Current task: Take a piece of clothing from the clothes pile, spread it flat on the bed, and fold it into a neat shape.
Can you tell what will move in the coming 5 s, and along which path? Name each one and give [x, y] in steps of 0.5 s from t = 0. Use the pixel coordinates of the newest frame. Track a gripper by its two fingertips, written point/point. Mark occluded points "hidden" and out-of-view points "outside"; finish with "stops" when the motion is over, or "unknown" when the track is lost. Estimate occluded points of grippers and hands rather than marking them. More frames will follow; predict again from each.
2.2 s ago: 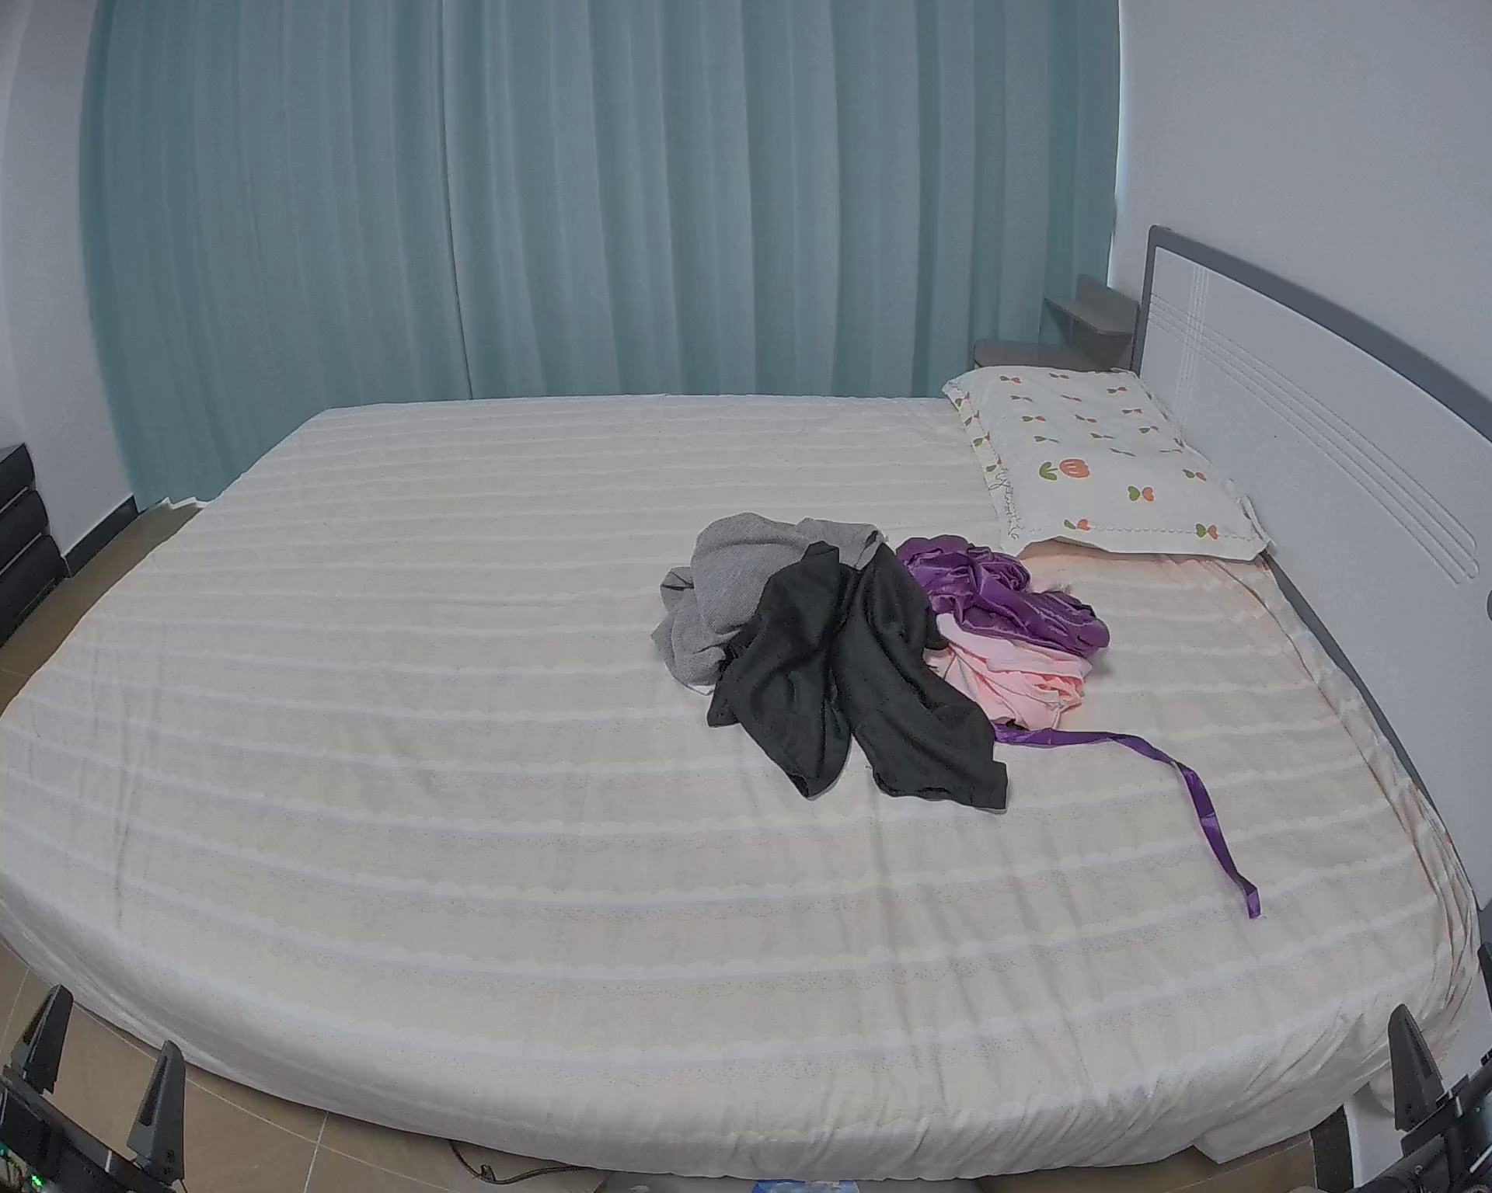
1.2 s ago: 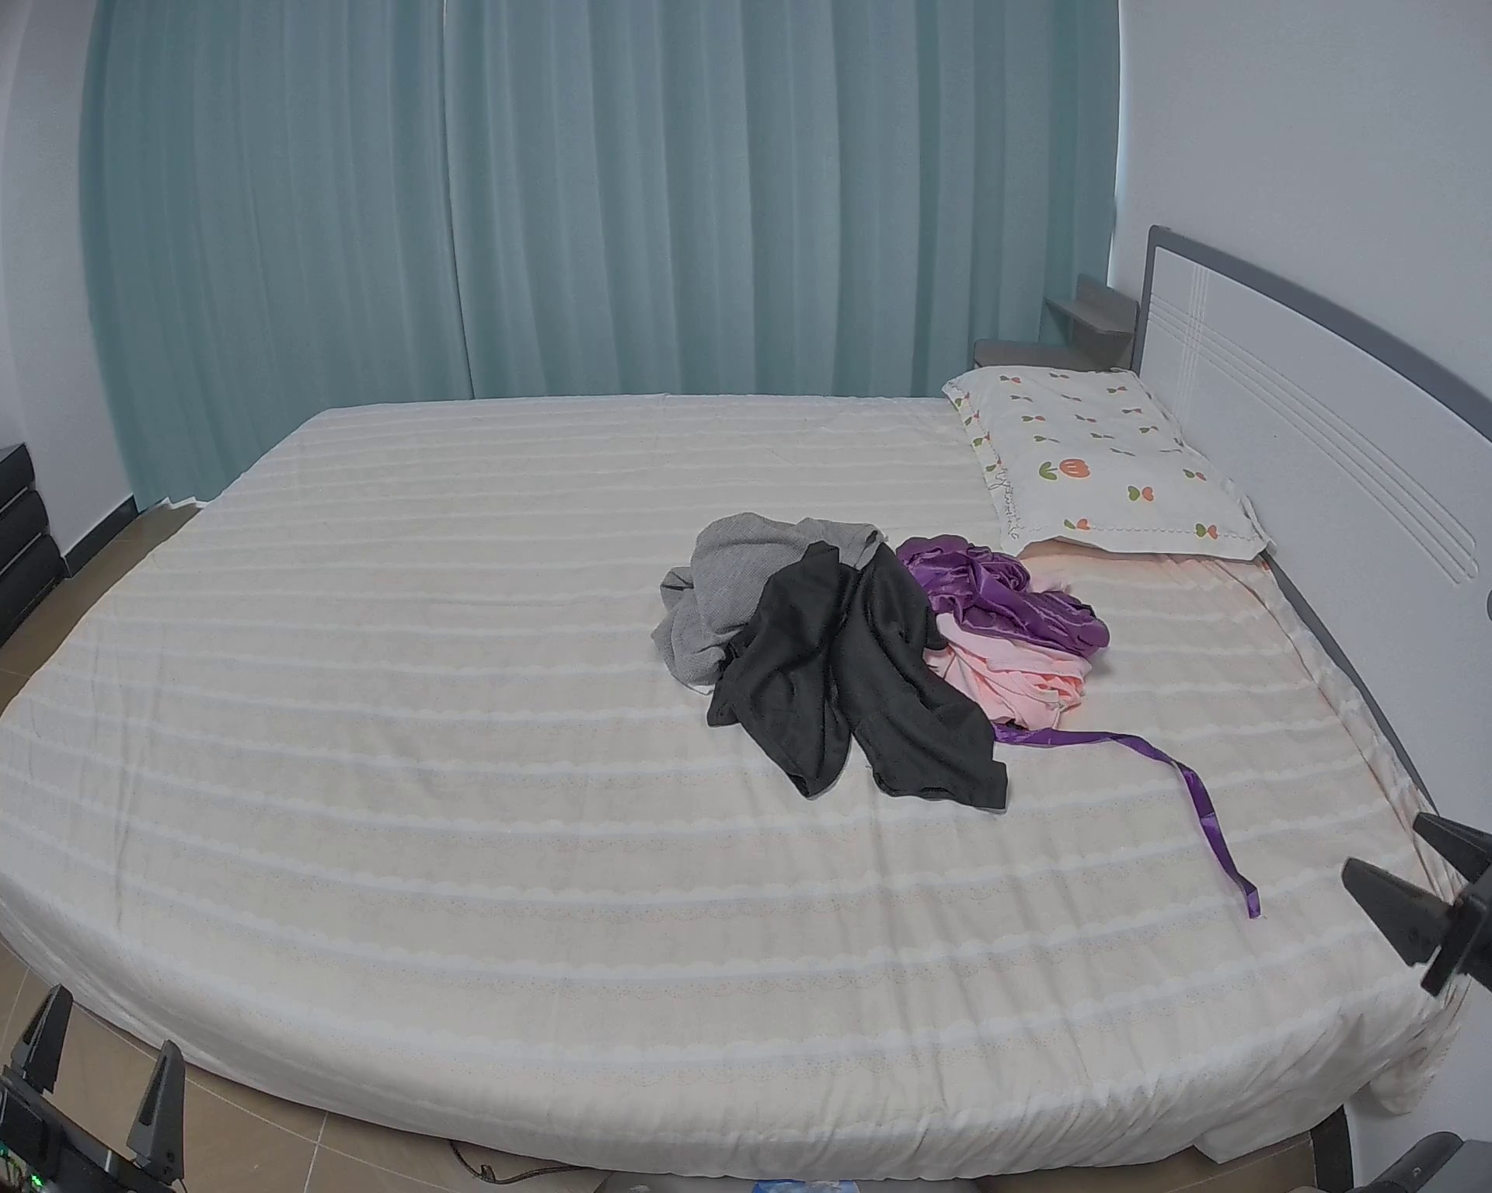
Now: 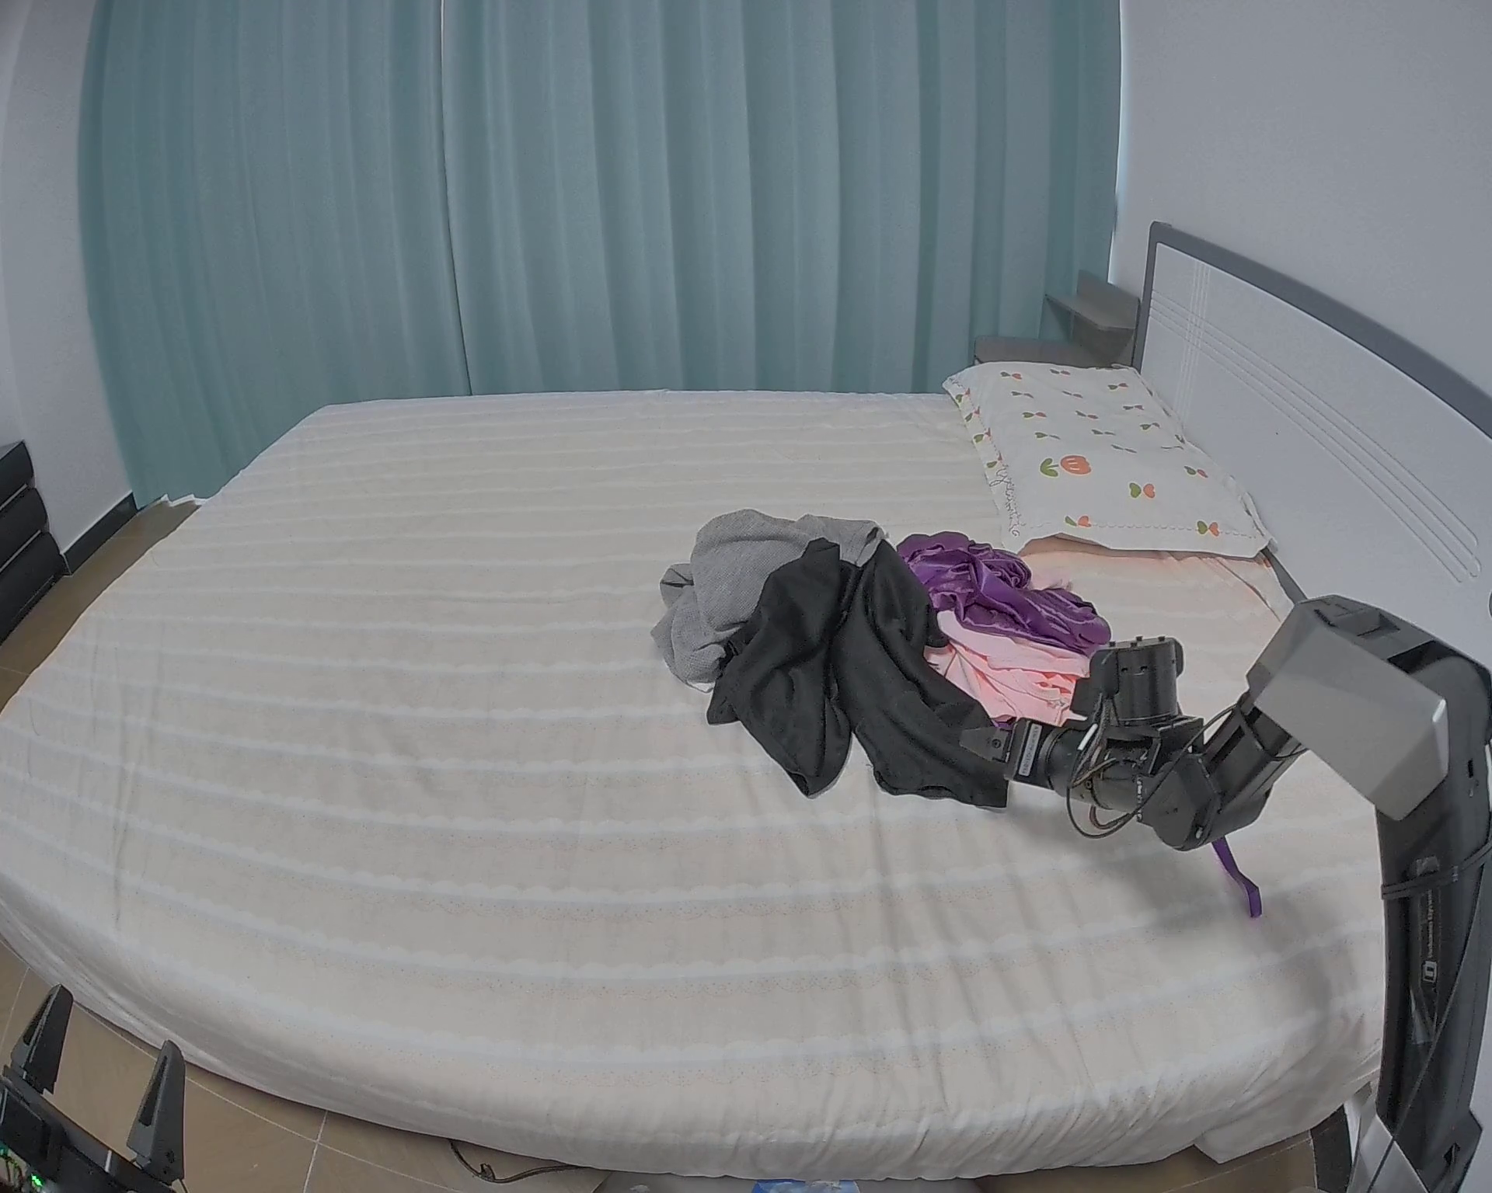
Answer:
black T-shirt: [856, 676] [856, 676] [856, 676] [855, 672] [872, 677] [899, 684] [915, 683] [931, 681] [960, 683] [999, 687] [990, 690]
robot's left gripper: [70, 992]/[174, 1047] [70, 992]/[174, 1047] [70, 992]/[174, 1047] [71, 993]/[175, 1048] [35, 947]/[132, 1020] [111, 815]/[209, 888] [372, 827]/[488, 884] [624, 849]/[749, 876] [708, 815]/[826, 823] [675, 781]/[785, 776] [660, 793]/[727, 788]
robot's right gripper: [968, 739]/[1045, 760] [939, 764]/[1014, 784] [954, 778]/[967, 781] [964, 741]/[968, 743] [1013, 630]/[1016, 632] [1038, 524]/[1040, 527] [1060, 475]/[1062, 479] [1049, 435]/[1051, 440] [1050, 400]/[1050, 405] [1119, 339]/[1117, 345] [1164, 305]/[1163, 311]

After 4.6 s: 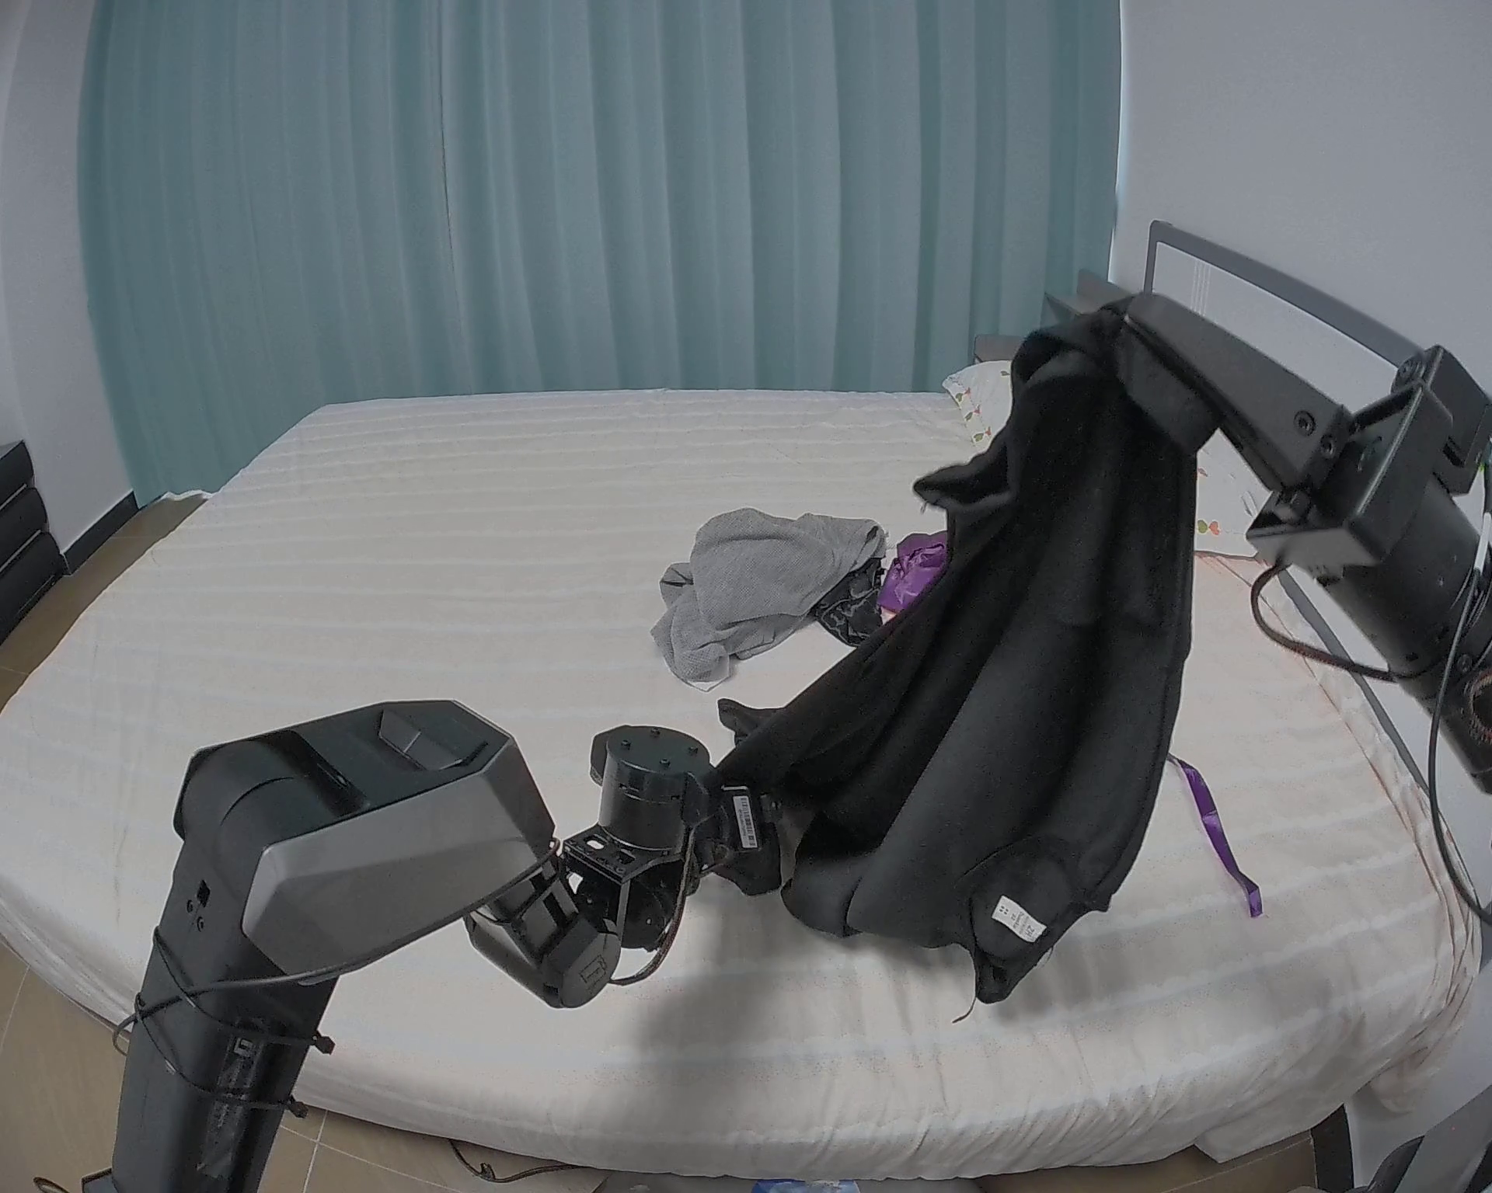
black T-shirt: [1007, 687] [986, 690] [964, 693] [922, 743] [858, 845] [842, 857] [833, 854] [826, 844] [829, 840] [851, 837] [884, 835]
robot's left gripper: [658, 777]/[765, 768] [681, 793]/[706, 791] [647, 718]/[656, 716] [572, 602]/[580, 597] [584, 792]/[592, 788] [583, 827]/[590, 823] [589, 849]/[597, 845] [594, 865]/[601, 861] [590, 855]/[598, 851] stops
robot's right gripper: [1143, 304]/[1141, 310] [1156, 327]/[1156, 332] [1131, 323]/[1133, 328] [1092, 460]/[1095, 464] [997, 699]/[1001, 702] [994, 723]/[998, 726] [972, 744]/[976, 746] [976, 739]/[980, 741] [980, 735]/[984, 737] [991, 712]/[996, 715] [1003, 679]/[1008, 683]

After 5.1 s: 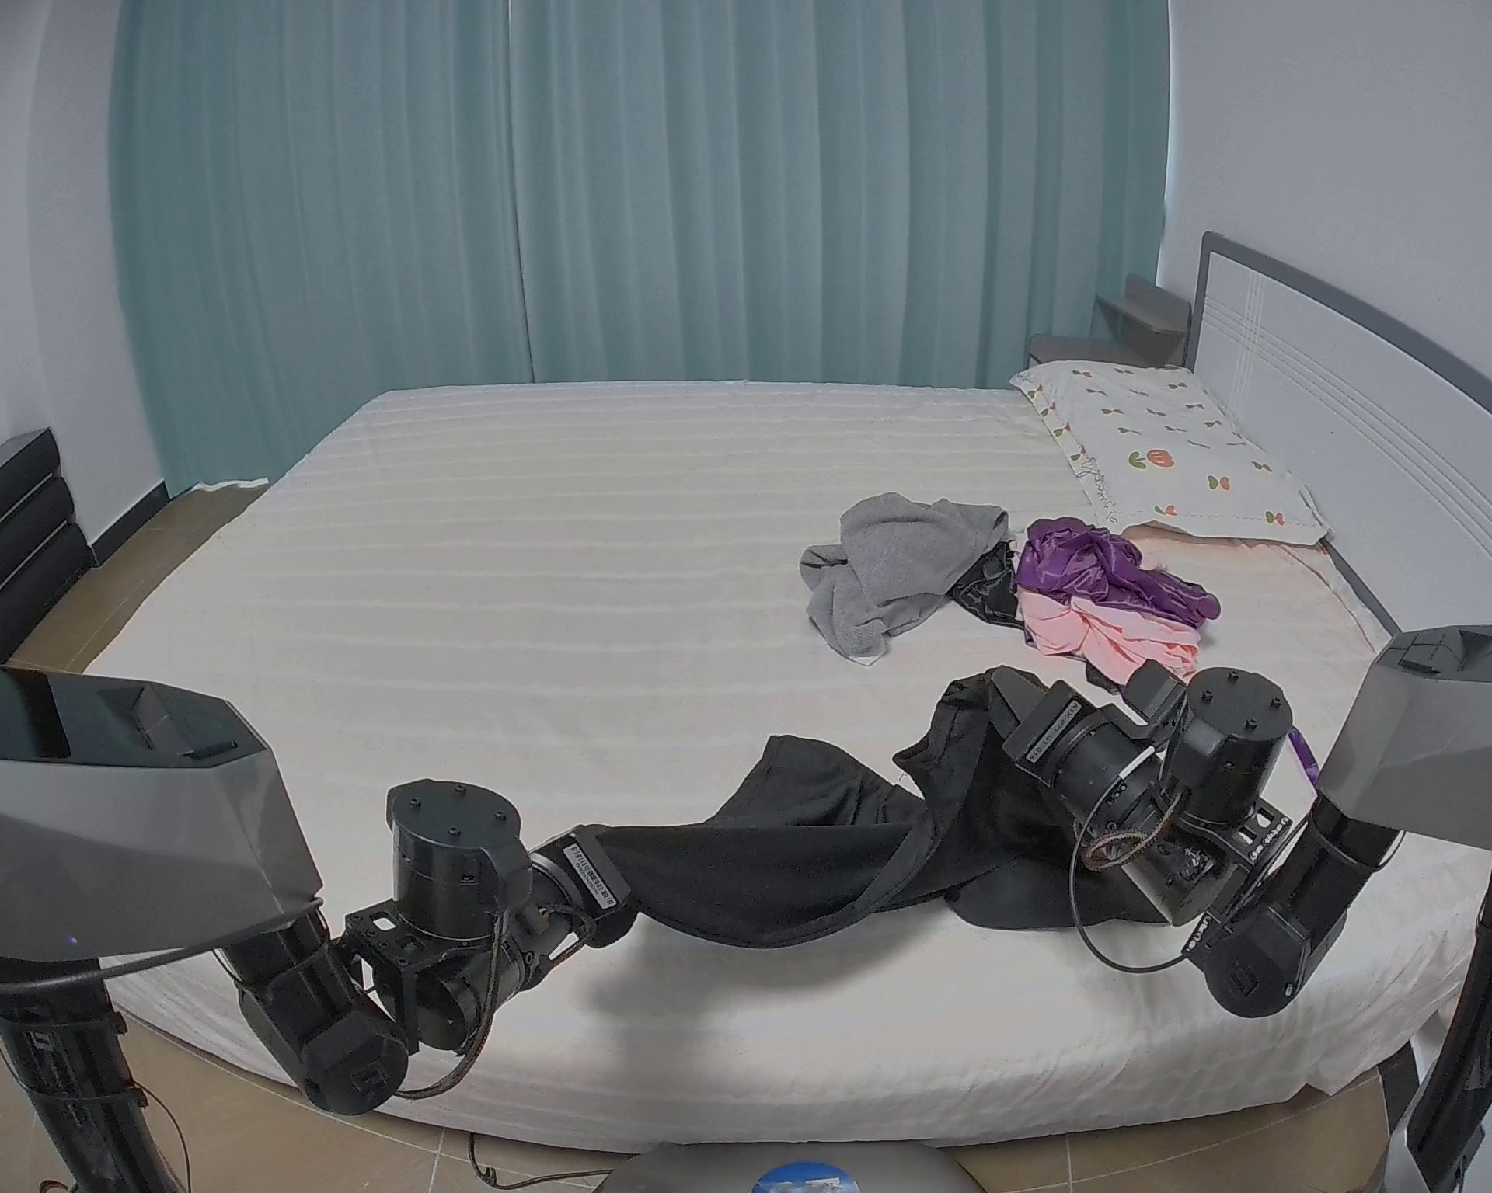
black T-shirt: [891, 834] [904, 848] [900, 855] [895, 863] [887, 838] [874, 766] [861, 695] [877, 727] [861, 820] [833, 892] [824, 914]
robot's left gripper: [591, 843]/[599, 840] [590, 834]/[598, 831] [589, 833]/[596, 829] [581, 832]/[588, 828] [550, 856]/[558, 853] [457, 786]/[465, 782] [417, 619]/[425, 613] [484, 570]/[492, 564] [550, 661]/[558, 657] [585, 744]/[595, 739] [545, 805]/[623, 750]
robot's right gripper: [1003, 678]/[1007, 681] [1009, 652]/[1013, 656] [1009, 650]/[1013, 654] [1016, 667]/[1020, 671] [1045, 742]/[1050, 745] [1189, 613]/[1191, 617] [1281, 317]/[1284, 324] [1167, 327]/[1171, 332] [1071, 454]/[1075, 457] [1005, 609]/[1017, 616] [956, 690]/[1027, 725]

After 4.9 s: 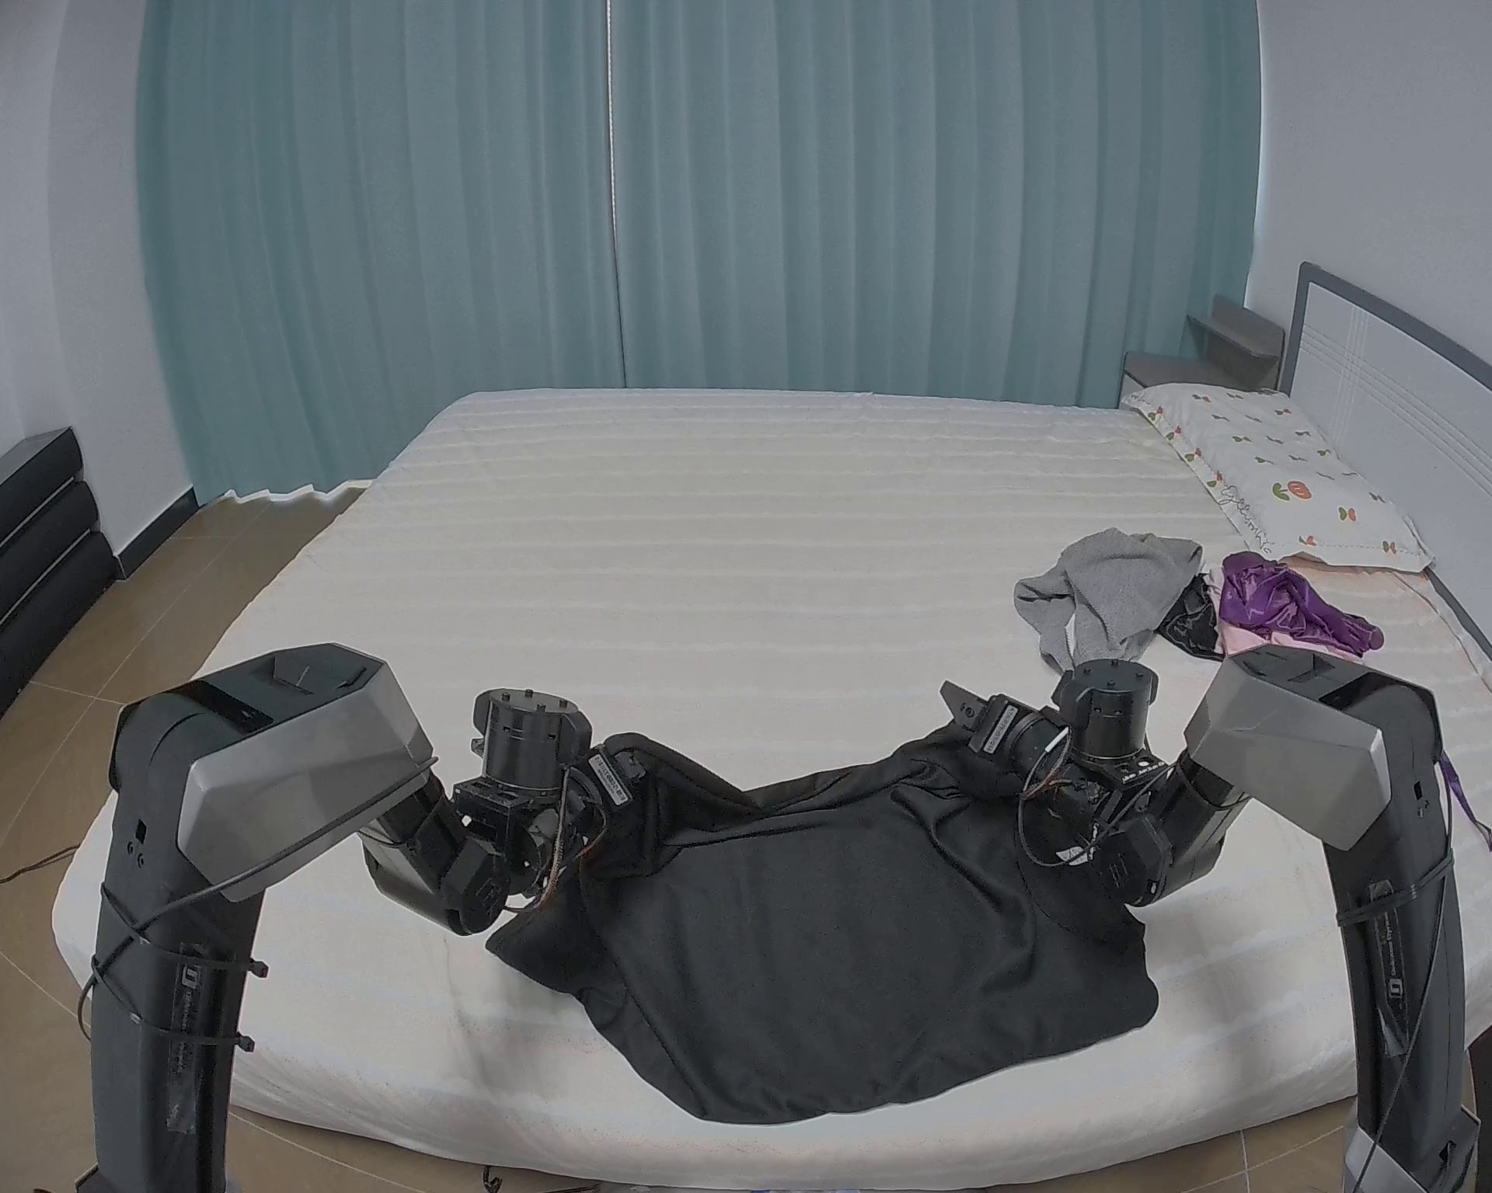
black T-shirt: [825, 918] [821, 899] [822, 903] [824, 907] [825, 911] [831, 897] [839, 882] [839, 888] [839, 888] [839, 888] [837, 864]
robot's left gripper: [551, 803]/[633, 752] [488, 781]/[533, 698] [477, 798]/[524, 719] [491, 827]/[541, 749] [493, 833]/[545, 755] [495, 829]/[548, 753] [495, 820]/[549, 744] [495, 827]/[552, 754] [491, 837]/[547, 763] [477, 850]/[534, 772] [478, 911]/[536, 831]
robot's right gripper: [951, 688]/[1023, 722] [1008, 610]/[1056, 674] [1009, 675]/[1045, 745] [977, 714]/[1027, 772] [986, 754]/[996, 764] [1008, 693]/[1012, 696] [1047, 623]/[1050, 626] [1039, 655]/[1067, 678] [1032, 687]/[1091, 736] [1061, 762]/[1112, 820] [1070, 840]/[1109, 906]

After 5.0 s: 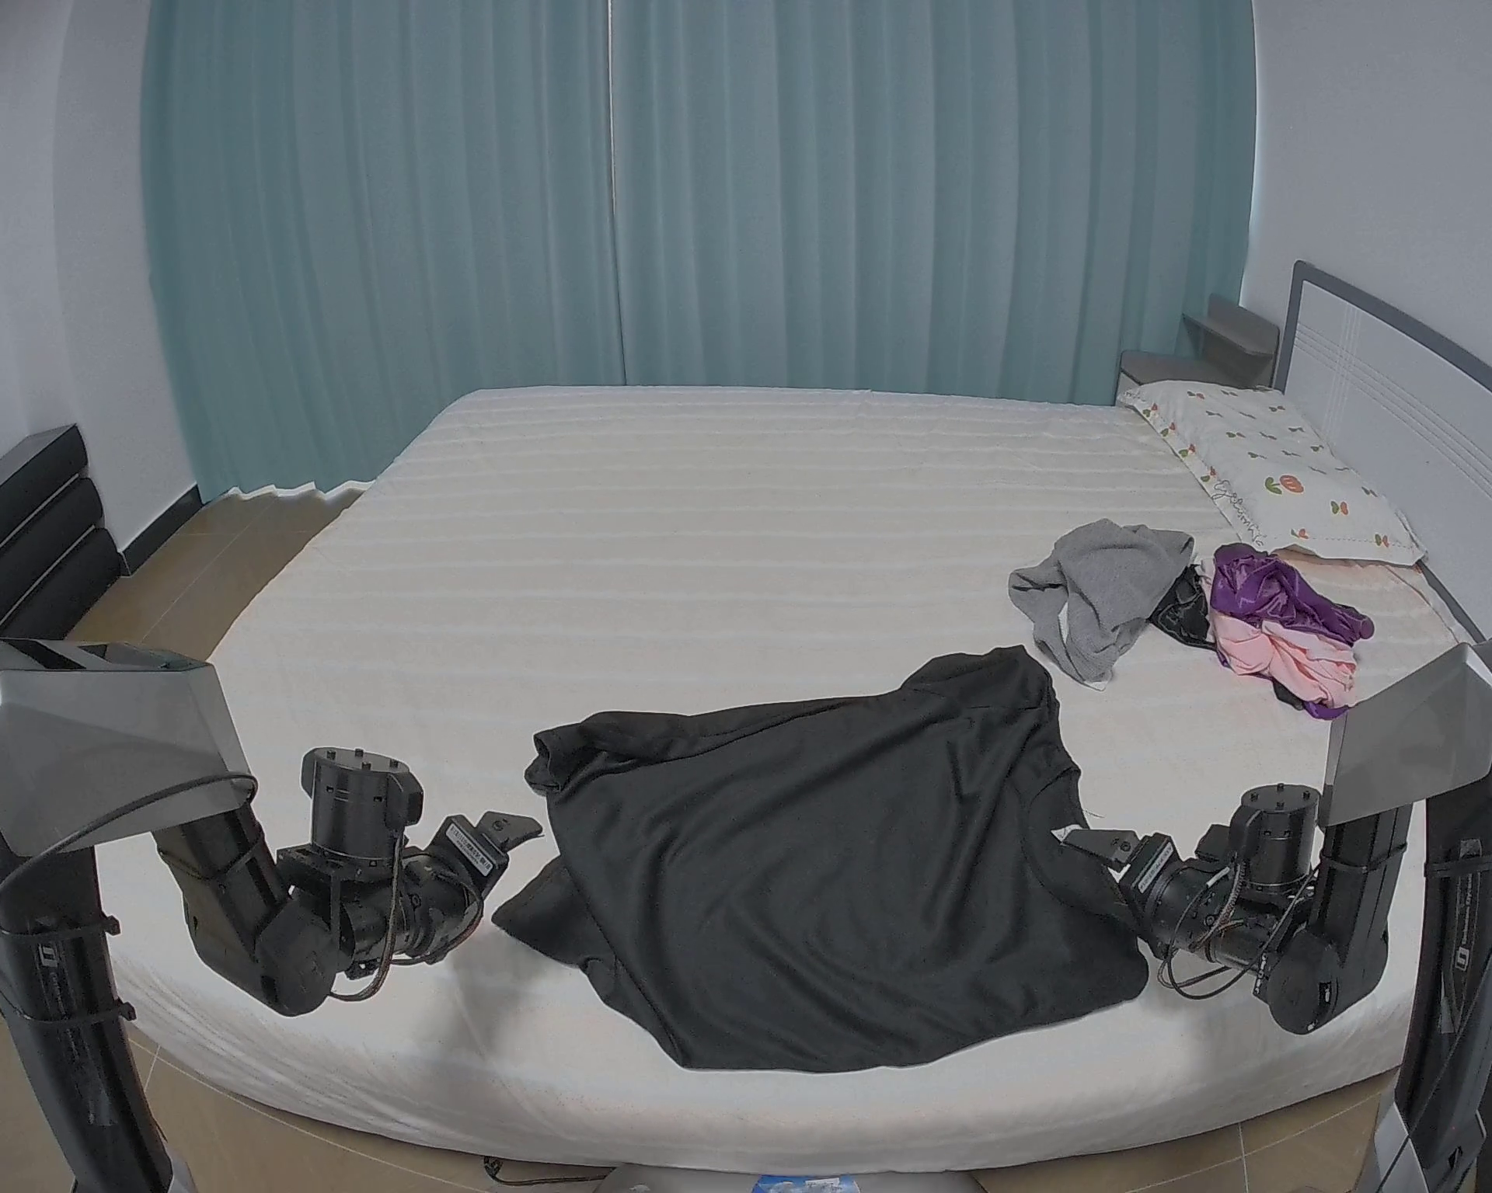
black T-shirt: [837, 864] [832, 829] [814, 827] [804, 839] [804, 839] [804, 839] [803, 840] [794, 843] [786, 847] [775, 846] [757, 824]
robot's left gripper: [478, 911]/[536, 831] [487, 929]/[546, 850] [484, 920]/[544, 841] [470, 911]/[540, 843] [454, 898]/[530, 841] [477, 883]/[507, 863] [465, 910]/[470, 907] [417, 973]/[422, 970] [394, 991]/[399, 988] [390, 978]/[395, 975] [393, 969]/[397, 966]
robot's right gripper: [1070, 840]/[1109, 906] [1069, 849]/[1107, 916] [1066, 851]/[1105, 917] [1065, 852]/[1104, 918] [1060, 856]/[1100, 921] [1059, 856]/[1100, 920] [1055, 878]/[1107, 929] [1051, 897]/[1107, 943] [1033, 899]/[1087, 937] [1055, 839]/[1059, 842] [1026, 712]/[1029, 715]

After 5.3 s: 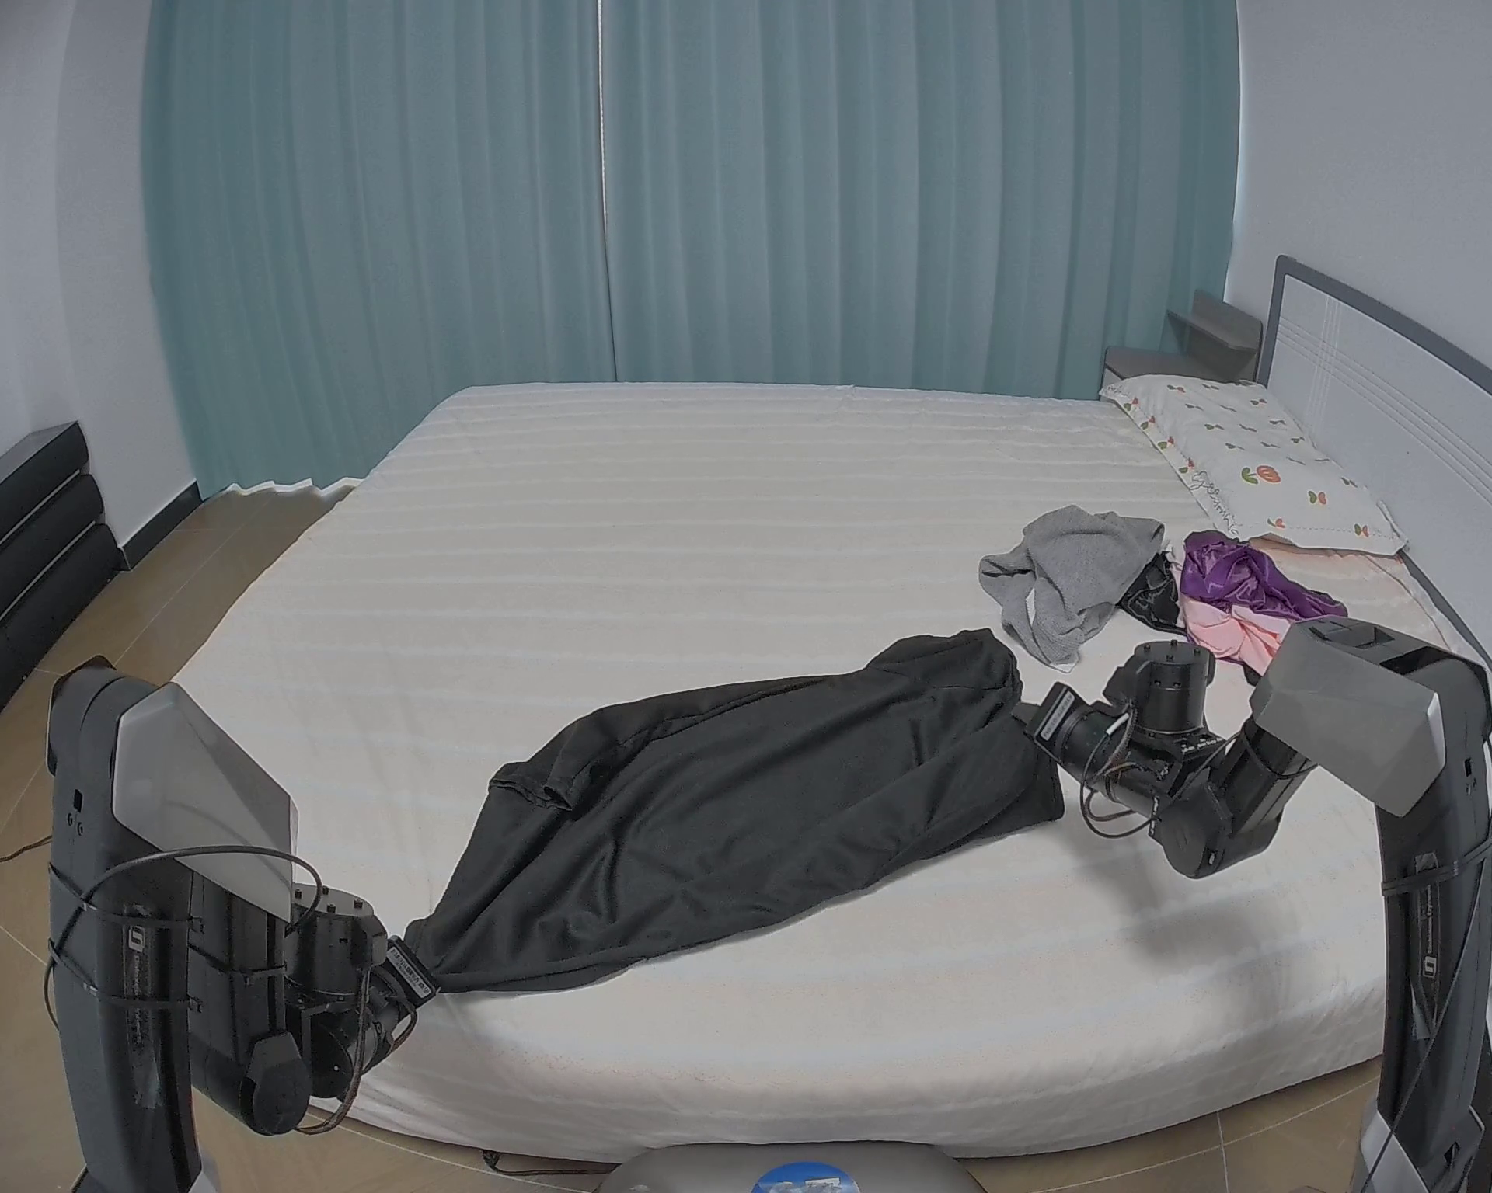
black T-shirt: [746, 811] [767, 827] [784, 843] [777, 841] [767, 828] [765, 826] [765, 827] [765, 827] [766, 829] [774, 842] [786, 863]
robot's left gripper: [394, 971]/[398, 968] [379, 967]/[384, 964] [361, 956]/[366, 953] [362, 953]/[366, 950] [374, 952]/[378, 949] [382, 976]/[386, 973] [384, 982]/[388, 979] [386, 990]/[390, 988] [388, 993]/[392, 990] [398, 1009]/[403, 1006] [404, 1014]/[409, 1012]
robot's right gripper: [1022, 711]/[1025, 714] [1092, 831]/[1096, 834] [1147, 892]/[1151, 894] [1109, 821]/[1113, 823] [1040, 728]/[1044, 730] [978, 742]/[1041, 776] [1004, 845]/[1071, 884] [974, 897]/[1049, 927] [997, 913]/[1016, 920] [1066, 945]/[1070, 947] [1123, 971]/[1127, 973]

